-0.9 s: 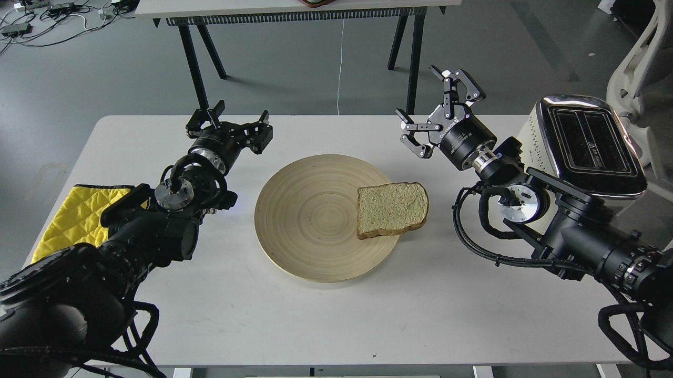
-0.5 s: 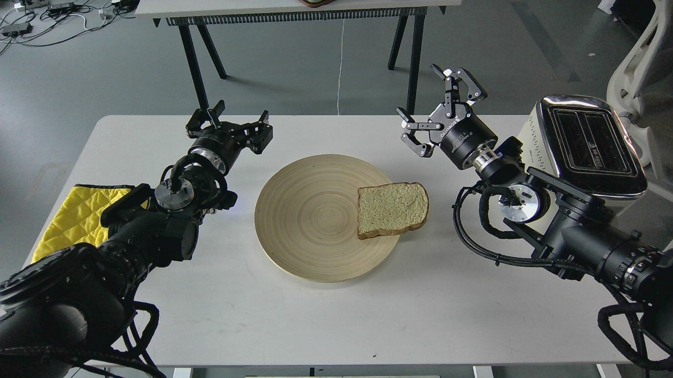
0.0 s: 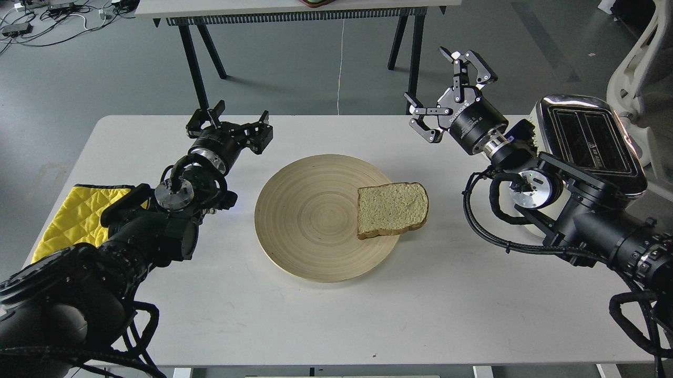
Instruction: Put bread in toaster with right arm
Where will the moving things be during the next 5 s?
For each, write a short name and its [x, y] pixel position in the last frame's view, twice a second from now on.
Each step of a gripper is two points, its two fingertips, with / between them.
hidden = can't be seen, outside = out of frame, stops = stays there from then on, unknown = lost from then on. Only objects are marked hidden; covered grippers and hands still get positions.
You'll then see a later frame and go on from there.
slice of bread: [392, 209] [392, 209] [392, 209] [392, 209] [392, 209] [392, 209] [391, 209] [387, 209] [386, 202] [393, 136] [481, 48]
robot's right gripper: [444, 52]/[412, 92] [421, 50]/[407, 93] [436, 90]/[441, 126] [438, 128]/[450, 159] [426, 162]/[441, 189] [416, 176]/[430, 198] [410, 184]/[420, 199] [409, 189]/[415, 198] [412, 192]/[413, 194] [409, 117]/[410, 119] [519, 16]/[521, 19]

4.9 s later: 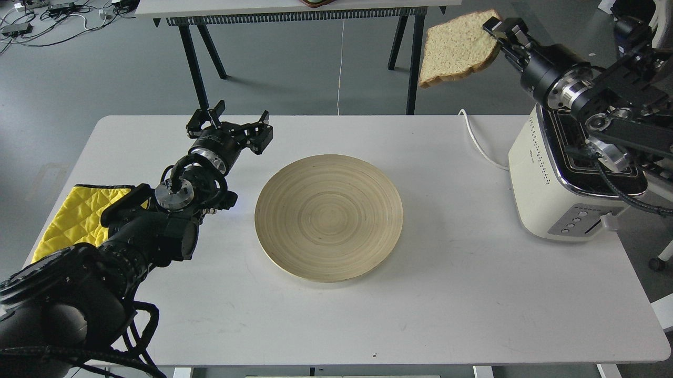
slice of bread: [460, 48] [586, 47] [616, 78] [620, 94] [619, 104] [616, 117] [602, 129] [585, 135] [573, 133] stops
robot's right gripper: [496, 25]/[497, 28] [627, 16]/[630, 18] [654, 51]/[657, 53] [658, 68]/[660, 70] [658, 76]/[660, 78] [653, 91]/[655, 93] [631, 112]/[633, 114] [603, 107]/[627, 124] [594, 56]/[617, 89] outside/[476, 34] [445, 54]/[413, 95]

